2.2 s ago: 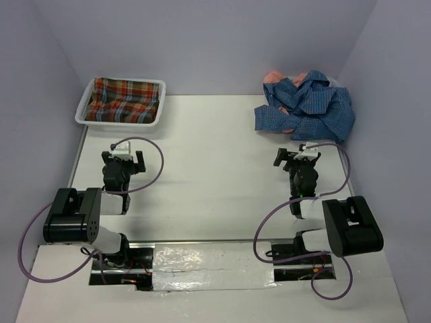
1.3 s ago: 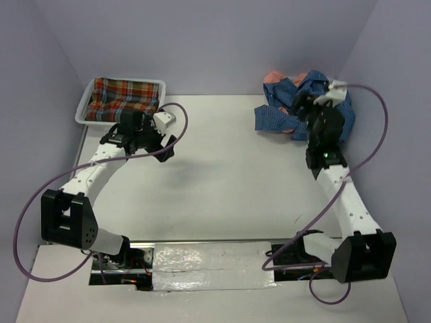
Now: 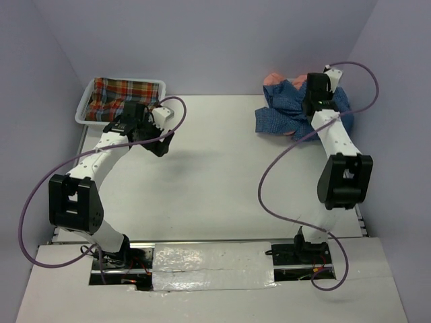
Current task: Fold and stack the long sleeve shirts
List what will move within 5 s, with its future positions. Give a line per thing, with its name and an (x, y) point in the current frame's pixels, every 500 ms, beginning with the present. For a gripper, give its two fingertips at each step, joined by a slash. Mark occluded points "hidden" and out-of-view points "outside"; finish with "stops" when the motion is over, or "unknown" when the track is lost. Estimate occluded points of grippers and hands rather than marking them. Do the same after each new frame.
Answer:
blue checked long sleeve shirt: (307, 110) (284, 119) (231, 154) (198, 176) (198, 176) (201, 182) (207, 194) (196, 187) (163, 164) (154, 156) (187, 180)
robot's left gripper: (152, 139)/(168, 151) (150, 137)/(166, 149) (120, 124)/(139, 132) (133, 134)/(150, 145) (128, 159)/(146, 167) (129, 160)/(146, 164) (155, 163)/(162, 165) (158, 137)/(158, 137) (84, 74)/(84, 74) (204, 71)/(204, 71) (220, 117)/(231, 136)
robot's right gripper: (323, 106)/(323, 106) (321, 63)/(321, 63) (236, 39)/(239, 39) (228, 134)/(240, 132) (184, 163)/(202, 154) (190, 166)/(190, 166) (181, 211)/(181, 211) (202, 179)/(202, 179) (118, 145)/(118, 145) (207, 166)/(207, 166) (248, 171)/(266, 176)

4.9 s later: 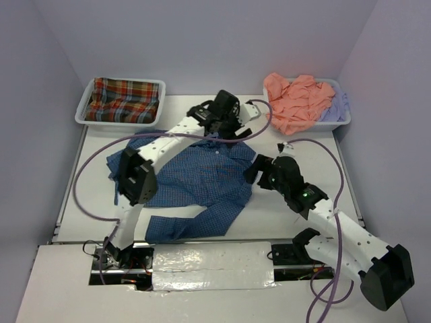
blue checked long sleeve shirt: (187, 180) (187, 180) (186, 180) (189, 172) (211, 125) (233, 79) (228, 141) (214, 162) (213, 163) stops
robot's left gripper: (226, 122)/(236, 141) (124, 152)/(132, 166) (121, 184)/(126, 204) (120, 189)/(120, 189) (133, 113)/(133, 113) (110, 27)/(110, 27) (126, 147)/(126, 147) (124, 192)/(124, 192) (137, 176)/(137, 176) stops
robot's right gripper: (244, 172)/(261, 177) (240, 184)/(258, 187) (230, 191)/(249, 193) (242, 195)/(242, 195) (261, 108)/(261, 108) (311, 20)/(311, 20) (276, 147)/(276, 147) (262, 172)/(262, 172) (239, 123)/(257, 125) (257, 175)/(270, 177) (251, 197)/(272, 201)

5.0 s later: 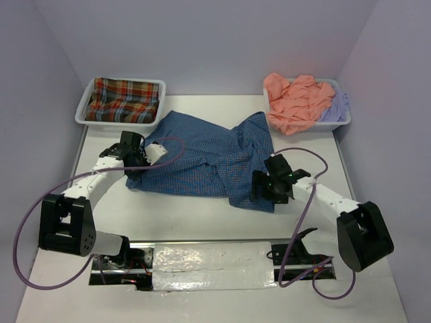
blue checked long sleeve shirt: (210, 163) (212, 158) (222, 147) (226, 129) (218, 147) (205, 167) (206, 167) (208, 163) (215, 159) (217, 140) (222, 108)
robot's left gripper: (137, 174)/(137, 174) (136, 177)/(136, 177) (144, 133)/(144, 133) (131, 98)/(131, 98) (125, 169)/(126, 179) (130, 192)/(131, 204) (142, 199)/(141, 212) (144, 201)/(144, 201) (123, 182)/(123, 182) (138, 141)/(138, 141) (117, 53)/(117, 53)
robot's right gripper: (251, 198)/(271, 202) (259, 197)/(259, 197) (254, 103)/(254, 103) (291, 74)/(291, 74) (277, 168)/(277, 168) (262, 183)/(262, 183) (260, 178)/(260, 178) (267, 176)/(267, 176) (298, 182)/(298, 182) (279, 110)/(279, 110) (298, 16)/(298, 16)

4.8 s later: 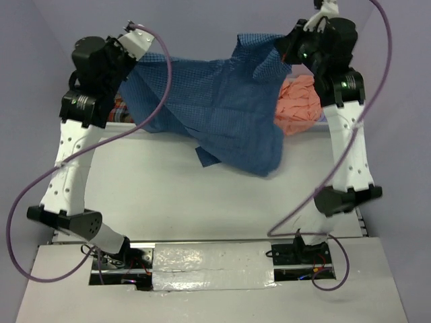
blue checked long sleeve shirt: (210, 104) (241, 114) (219, 160) (212, 172) (209, 172) stops
robot's left gripper: (123, 50)/(123, 50) (127, 120)/(127, 120) (125, 184)/(125, 184) (129, 196)/(129, 196) (133, 196)/(133, 196) (130, 187)/(135, 196) (123, 163)/(134, 174) (134, 179)/(142, 191) (126, 171)/(140, 181) (112, 181)/(130, 188) (127, 190)/(127, 190)
robot's right gripper: (277, 41)/(277, 41) (296, 81)/(296, 81) (281, 178)/(281, 178) (271, 180)/(271, 180) (263, 157)/(263, 157) (257, 153)/(257, 153) (252, 154)/(252, 154) (252, 152)/(253, 152) (250, 142)/(267, 143) (263, 179)/(281, 187) (269, 205)/(279, 211)

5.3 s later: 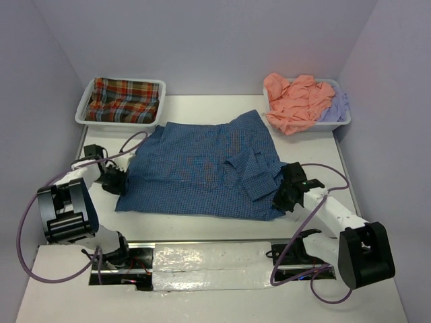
robot's left gripper: (124, 193)/(124, 193) (112, 198)/(123, 203) (133, 159)/(142, 169) (171, 167)/(177, 179) (205, 172)/(207, 187) (237, 189)/(233, 204) (245, 189)/(242, 200) (248, 193)/(246, 199) (245, 199)/(245, 199) (247, 192)/(247, 192) (247, 205)/(247, 205)
robot's right gripper: (273, 207)/(273, 207) (269, 180)/(280, 185) (259, 172)/(273, 175) (256, 175)/(269, 177) (262, 171)/(262, 171) (260, 176)/(261, 177) (259, 177)/(261, 177) (259, 177)/(261, 177) (255, 175)/(268, 177) (265, 165)/(282, 168) (268, 176)/(284, 179)

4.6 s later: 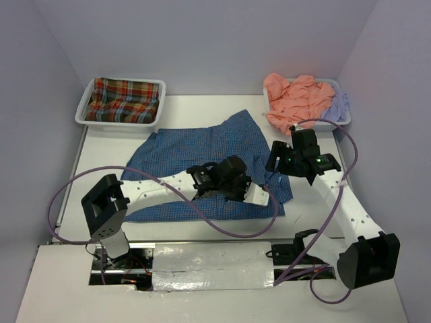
blue checked long sleeve shirt: (203, 174) (204, 175) (205, 176) (204, 175) (203, 174) (203, 174) (203, 174) (203, 174) (203, 174) (203, 174) (203, 183)
robot's left gripper: (247, 195)/(247, 195) (245, 209)/(245, 209) (244, 237)/(244, 237) (245, 204)/(245, 204) (237, 185)/(237, 185) (233, 173)/(239, 180) (220, 161)/(232, 172) (170, 147)/(186, 161) (113, 200)/(130, 207) (121, 202)/(122, 202) (120, 211)/(120, 211)
robot's right gripper: (267, 167)/(284, 171) (268, 180)/(283, 183) (268, 186)/(283, 189) (267, 186)/(283, 190) (268, 180)/(282, 183) (263, 183)/(268, 184) (248, 186)/(250, 186) (244, 176)/(261, 179) (265, 203)/(283, 214) (269, 208)/(269, 208) (277, 209)/(277, 209)

